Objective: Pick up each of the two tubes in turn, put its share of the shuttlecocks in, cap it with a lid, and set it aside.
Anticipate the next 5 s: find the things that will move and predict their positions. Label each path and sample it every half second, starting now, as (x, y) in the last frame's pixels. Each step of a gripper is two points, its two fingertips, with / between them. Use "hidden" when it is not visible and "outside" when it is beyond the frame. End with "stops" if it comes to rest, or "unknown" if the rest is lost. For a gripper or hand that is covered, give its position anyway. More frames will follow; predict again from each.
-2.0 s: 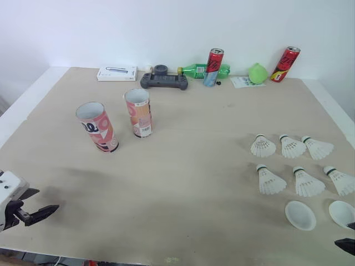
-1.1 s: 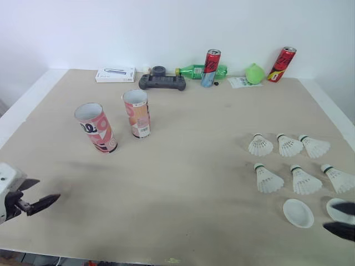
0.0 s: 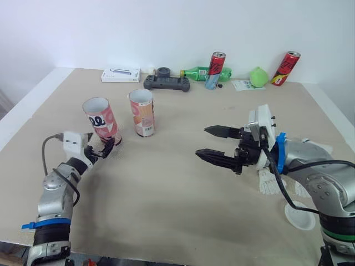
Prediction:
pink tube with dark lettering: (103, 122) (104, 119) (104, 117) (104, 146) (134, 158) (138, 157) (140, 158) (143, 158) (146, 157) stops
white shuttlecock: (271, 182) (271, 182) (271, 182) (271, 182) (271, 182) (271, 182) (263, 178) (236, 161) (188, 143) (168, 150) hidden
left gripper: (93, 133)/(114, 138) (103, 123)/(125, 128) (101, 121)/(123, 125) (99, 150)/(114, 164) (125, 163)/(129, 180) (128, 161)/(132, 177) (130, 163)/(134, 179) (134, 163)/(138, 179) (137, 162)/(142, 178) (138, 162)/(143, 178) (140, 162)/(145, 177)
right gripper: (204, 129)/(195, 152) (201, 130)/(191, 154) (200, 131)/(189, 156) (234, 154)/(218, 170) (270, 181)/(241, 188) (271, 183)/(241, 185) (264, 177)/(247, 176) (231, 163)/(224, 165) (188, 146)/(181, 153) (193, 149)/(180, 161) (244, 154)/(220, 160)

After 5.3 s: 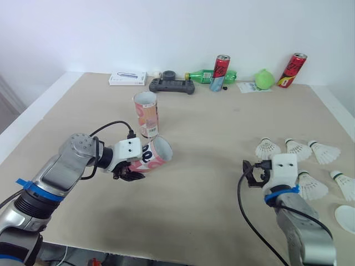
pink tube with dark lettering: (149, 156) (150, 157) (150, 157) (149, 157) (150, 157) (151, 157) (160, 155) (169, 154) stops
white shuttlecock: (267, 149) (272, 150) hidden (236, 141) (194, 145) hidden hidden hidden hidden hidden hidden
white shuttlecock: (312, 186) (314, 188) (314, 188) (314, 188) (314, 188) hidden (313, 186) (313, 186) (313, 186) (311, 185) (297, 178)
white round lid: hidden (309, 223) (309, 223) (309, 223) (309, 223) (309, 223) (308, 223) hidden hidden hidden (300, 229)
left gripper: (140, 161)/(145, 177) (141, 162)/(146, 178) (141, 162)/(146, 178) (141, 162)/(146, 178) (141, 162)/(146, 178) (142, 162)/(147, 178) (150, 160)/(156, 176) (159, 159)/(164, 175) stops
right gripper: (274, 157)/(244, 160) (267, 148)/(246, 150) (257, 142)/(248, 142) (234, 143)/(228, 144) (193, 149)/(187, 153) (187, 131)/(179, 151) (259, 145)/(234, 160) (305, 178)/(269, 180) (309, 188)/(275, 186) (308, 180)/(284, 179) (293, 177)/(286, 177)

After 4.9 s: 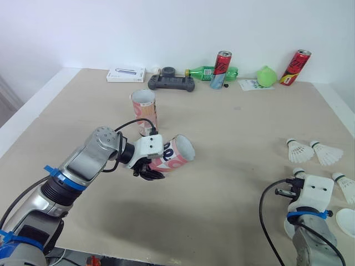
pink tube with dark lettering: (170, 155) (169, 155) (169, 155) (170, 155) (171, 155) (172, 154) (175, 150) (179, 143) (193, 127) (204, 132) (202, 146)
white shuttlecock: (307, 182) (258, 160) (210, 137) hidden hidden hidden hidden (187, 135) (197, 118) (206, 120) (204, 134)
white round lid: (300, 228) (300, 230) (300, 231) (301, 232) (302, 233) (303, 234) (304, 235) (304, 235) (302, 234) (306, 237) (305, 233)
left gripper: (160, 161)/(165, 177) (160, 161)/(165, 177) (160, 161)/(165, 177) (161, 160)/(167, 176) (163, 159)/(169, 175) (164, 158)/(171, 173) (166, 155)/(174, 170) (171, 150)/(179, 164) (185, 138)/(197, 151) (201, 142)/(216, 154) (199, 151)/(214, 162)
right gripper: (303, 181)/(295, 180) (256, 162)/(249, 164) (209, 144)/(204, 149) (197, 146)/(194, 150) (186, 149)/(184, 152) (180, 147)/(179, 150) (195, 131)/(195, 134) (207, 118)/(208, 122) (217, 122)/(218, 125) (249, 134)/(251, 141) (274, 176)/(284, 199)

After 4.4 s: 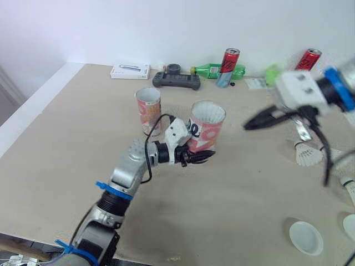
pink tube with dark lettering: (205, 130) (203, 143) (201, 154) (200, 153) (199, 151) (203, 151) stops
white shuttlecock: (207, 117) (204, 132) (202, 143) (201, 143) (200, 141) (204, 141) (204, 141) (204, 141) hidden hidden hidden
white round lid: (306, 238) (305, 234) (303, 230) (295, 218) (259, 170) (212, 128) (210, 130) (207, 132) (209, 136) stops
left gripper: (201, 140)/(216, 152) (199, 149)/(215, 160) (197, 157)/(213, 167) (196, 156)/(212, 166) (195, 154)/(211, 164) (198, 156)/(215, 166) stops
right gripper: (243, 126)/(245, 129) (269, 168)/(277, 187) (289, 203)/(301, 231) (283, 200)/(286, 209) (254, 155)/(255, 158) (207, 112)/(207, 116) (204, 115)/(204, 119) (200, 117)/(201, 122) (201, 124)/(202, 127) (200, 124)/(205, 134) (203, 111)/(205, 115)

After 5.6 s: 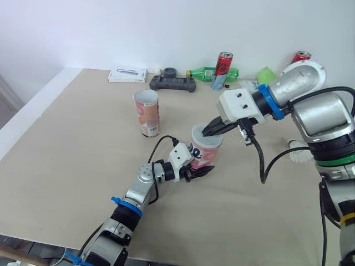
left gripper: (199, 156)/(215, 166) (199, 156)/(215, 166) (198, 157)/(215, 167) (197, 157)/(214, 167) (196, 157)/(213, 167) (196, 158)/(212, 168) (198, 160)/(214, 170) (199, 160)/(215, 170) (189, 157)/(204, 171) (177, 153)/(189, 171) (164, 150)/(174, 172)
right gripper: (201, 132)/(203, 136) (205, 135)/(207, 139) (205, 137)/(207, 140) (201, 138)/(203, 141) (196, 139)/(198, 142) (193, 141)/(195, 144) (197, 142)/(199, 145) (202, 140)/(204, 143) (208, 146)/(205, 154) (214, 154)/(205, 167) (220, 162)/(205, 181)

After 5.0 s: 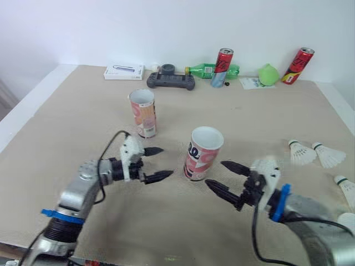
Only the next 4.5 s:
pink tube with dark lettering: (202, 154) (197, 149) (189, 144) (185, 139) (251, 111) hidden hidden hidden hidden hidden
white round lid: (207, 138) (201, 134) (192, 127) (189, 123) (267, 92) hidden hidden hidden hidden hidden
left gripper: (164, 150)/(174, 172) (159, 143)/(169, 165) (158, 140)/(168, 162) (158, 140)/(168, 162) (198, 122)/(210, 146) (245, 122)/(252, 151) (256, 125)/(263, 156) stops
right gripper: (220, 162)/(205, 181) (207, 156)/(191, 172) (193, 150)/(176, 164) (189, 146)/(170, 155) (242, 125)/(219, 129) outside outside outside outside outside

